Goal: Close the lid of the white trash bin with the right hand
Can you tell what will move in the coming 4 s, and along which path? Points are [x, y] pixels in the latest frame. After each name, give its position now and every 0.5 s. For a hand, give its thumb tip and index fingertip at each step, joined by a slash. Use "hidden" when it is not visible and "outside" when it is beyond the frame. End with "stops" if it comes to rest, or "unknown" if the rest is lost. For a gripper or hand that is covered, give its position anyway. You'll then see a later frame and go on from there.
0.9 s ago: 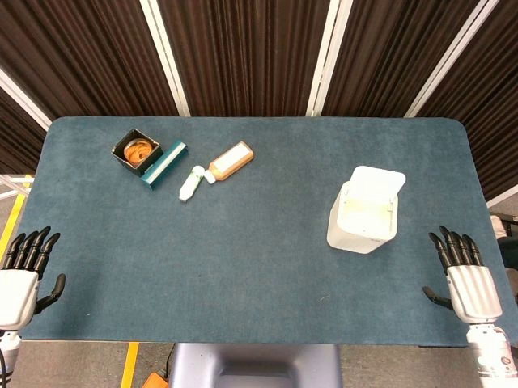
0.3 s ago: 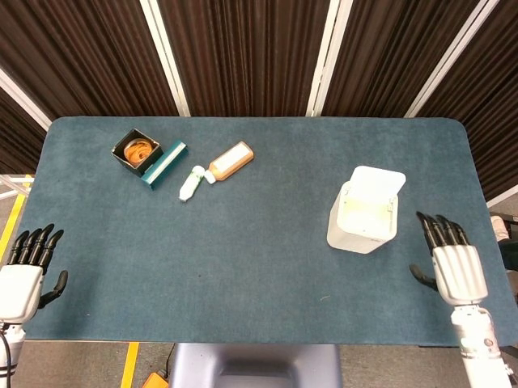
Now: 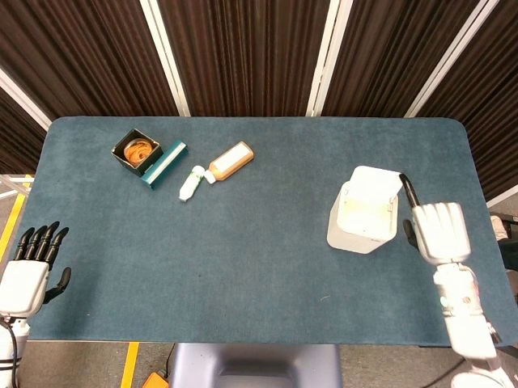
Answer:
white trash bin lid: [376, 185] [376, 185] [375, 185] [371, 192] [369, 207] stops
left robot hand: [69, 268]/[67, 229] [70, 264]/[70, 226] [70, 263]/[70, 225] [72, 262]/[73, 224] [73, 262]/[74, 224] [74, 264]/[75, 225] [73, 266]/[74, 227] [75, 269]/[76, 230] [80, 280]/[83, 240]
right robot hand: [405, 221]/[401, 175] [384, 183]/[380, 150] [382, 190]/[378, 162] [390, 211]/[383, 187] [392, 231]/[384, 209] [393, 239]/[385, 217] [396, 245]/[385, 217] [400, 261]/[384, 220] [430, 298]/[433, 250]

